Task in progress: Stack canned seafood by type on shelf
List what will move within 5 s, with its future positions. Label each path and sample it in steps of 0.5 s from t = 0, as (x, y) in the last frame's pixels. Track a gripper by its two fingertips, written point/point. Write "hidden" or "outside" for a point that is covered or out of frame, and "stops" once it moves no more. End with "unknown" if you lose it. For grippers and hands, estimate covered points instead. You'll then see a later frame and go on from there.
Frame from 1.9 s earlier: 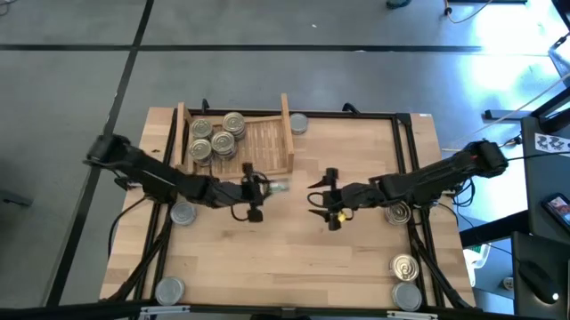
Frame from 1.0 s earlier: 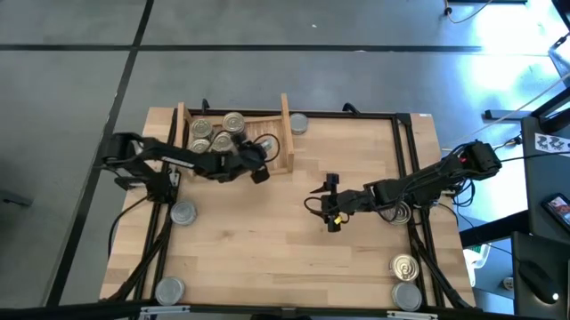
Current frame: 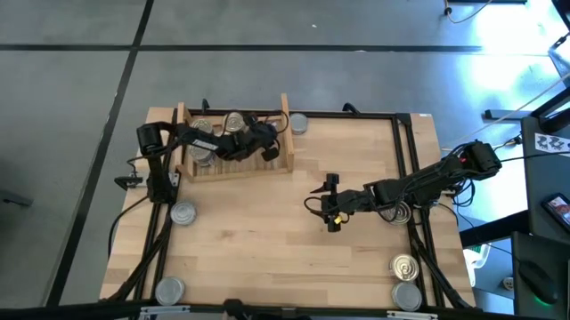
grey-lidded can: (298, 124) (298, 124) (298, 124) (298, 124) (298, 124) (298, 124) (298, 124) (298, 124) (298, 124) (309, 135) (311, 164)
robot's left gripper: (271, 125)/(274, 132) (277, 131)/(282, 143) (275, 135)/(278, 147) (271, 143)/(274, 155) (267, 124)/(273, 134) (271, 155)/(277, 168) (260, 200)/(264, 212) stops
robot's right gripper: (311, 212)/(311, 194) (311, 211)/(311, 193) (311, 211)/(311, 193) (310, 211)/(310, 193) (310, 212)/(310, 194) (309, 208)/(310, 190) (309, 174)/(315, 158) (309, 129)/(311, 125) (300, 122)/(301, 121) (315, 138)/(315, 138) (319, 170)/(319, 170)

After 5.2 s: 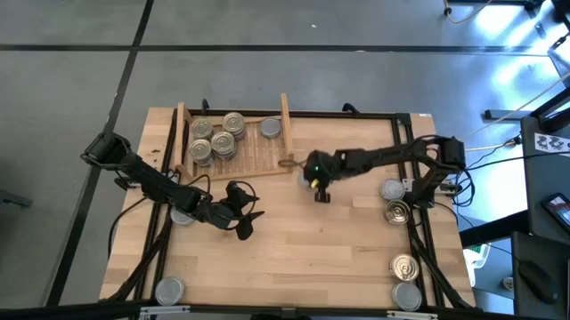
grey-lidded can: (307, 179) (300, 187) (292, 196) (286, 203) (286, 203) (288, 200) (292, 197) (293, 196) (296, 199) (312, 206) (308, 201)
robot's left gripper: (260, 199)/(265, 212) (260, 200)/(265, 212) (262, 199)/(266, 211) (271, 201)/(274, 209) (286, 201)/(286, 201) (286, 198)/(286, 198) (288, 195)/(289, 196) (289, 195)/(289, 195) (291, 196)/(291, 197) (295, 201)/(295, 202) (303, 194)/(302, 207)
robot's right gripper: (313, 185)/(313, 185) (297, 205)/(297, 205) (281, 206)/(281, 206) (301, 203)/(301, 203) (298, 203)/(298, 201) (296, 220)/(290, 201) (301, 209)/(293, 194) (303, 202)/(295, 192) (299, 199)/(296, 194) (318, 213)/(316, 206) (321, 208)/(320, 200)

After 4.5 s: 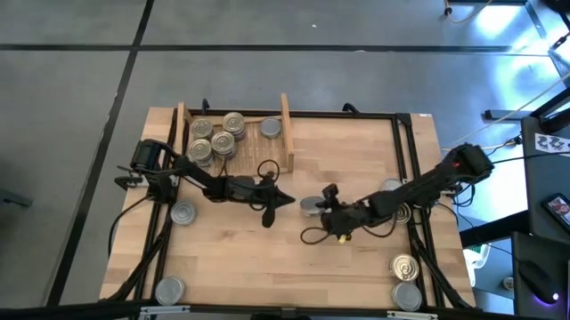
grey-lidded can: (312, 206) (308, 201) (305, 200) (289, 187) (270, 159) (269, 144) (269, 129) (269, 124) stops
robot's left gripper: (295, 201)/(295, 202) (303, 194)/(302, 207) (304, 193)/(302, 209) (291, 189)/(290, 196) (265, 138)/(267, 144) (269, 119)/(272, 125) (271, 124)/(275, 137) (269, 121)/(274, 134) (269, 151)/(274, 166) (270, 193)/(274, 208) (271, 195)/(275, 211)
robot's right gripper: (318, 213)/(316, 206) (321, 208)/(320, 200) (310, 206)/(310, 197) (315, 213)/(315, 194) (312, 215)/(313, 194) (315, 214)/(316, 194) (315, 213)/(316, 193) (314, 213)/(316, 193) (314, 214)/(315, 194) (362, 204)/(364, 193) (395, 209)/(395, 208)

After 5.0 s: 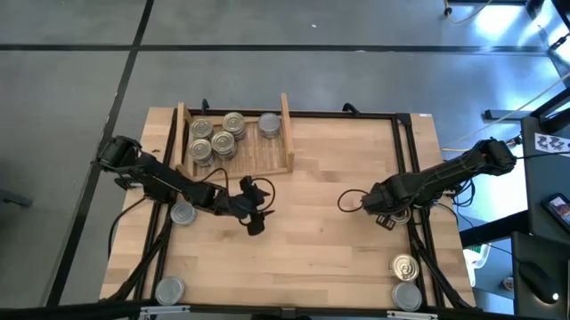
gold pull-tab can with pink label: (397, 212) (390, 212) (379, 211) (351, 209) (318, 212) (302, 214) (297, 216) (298, 215) (301, 210) (305, 207) (308, 209)
robot's left gripper: (271, 195)/(275, 211) (271, 195)/(275, 211) (272, 194)/(275, 210) (272, 194)/(276, 210) (273, 194)/(277, 209) (276, 194)/(280, 209) (291, 203)/(293, 219) (296, 206)/(297, 220) (298, 205)/(298, 218) (299, 202)/(301, 213) (301, 202)/(302, 214)
robot's right gripper: (395, 209)/(395, 208) (393, 211)/(393, 210) (368, 210)/(368, 210) (339, 210)/(339, 210) (309, 218)/(309, 217) (291, 219)/(291, 219) (311, 216)/(311, 216) (310, 221)/(310, 217) (309, 233)/(305, 217) (316, 218)/(310, 205) (311, 209)/(308, 200)

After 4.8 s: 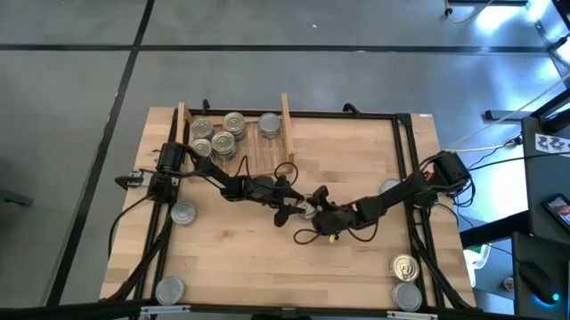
gold pull-tab can with pink label: (308, 208) (309, 211) (310, 213) (307, 211) (300, 209) (294, 201) (277, 164) (268, 153) stops
robot's left gripper: (300, 202)/(301, 213) (303, 207)/(302, 220) (299, 203)/(299, 219) (299, 204)/(299, 220) (301, 203)/(301, 219) (292, 197)/(293, 208) (266, 155)/(269, 165) (264, 142)/(268, 151) (264, 142)/(269, 151) (264, 141)/(270, 154) (272, 152)/(279, 170)
robot's right gripper: (311, 210)/(307, 198) (318, 215)/(316, 207) (314, 223)/(313, 211) (308, 213)/(309, 201) (300, 215)/(301, 203) (307, 223)/(306, 200) (310, 220)/(310, 196) stops

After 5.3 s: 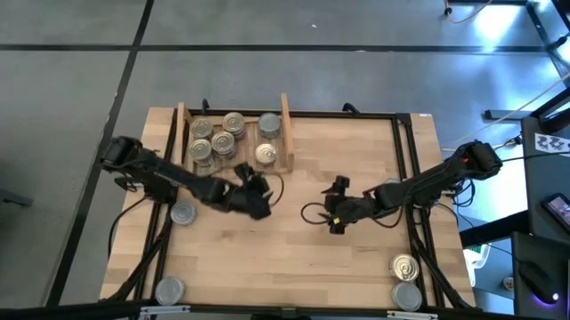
grey-lidded can: (392, 190) (392, 190) (392, 190) (392, 190) (353, 198) (313, 207) (293, 210) (286, 211) (279, 212) stops
robot's left gripper: (264, 171)/(273, 191) (264, 190)/(272, 208) (262, 199)/(269, 218) (262, 200)/(270, 219) (263, 201)/(270, 219) (254, 206)/(261, 227) (244, 197)/(252, 217) (250, 197)/(255, 212) (262, 172)/(266, 179) (270, 149)/(272, 152) (260, 156)/(262, 158)
robot's right gripper: (318, 213)/(320, 194) (374, 185)/(383, 172) (390, 183)/(393, 180) (388, 188)/(388, 187) (355, 195)/(355, 195) (311, 207)/(311, 207) (277, 212)/(277, 211) (292, 202)/(292, 201) (309, 204)/(309, 204) stops

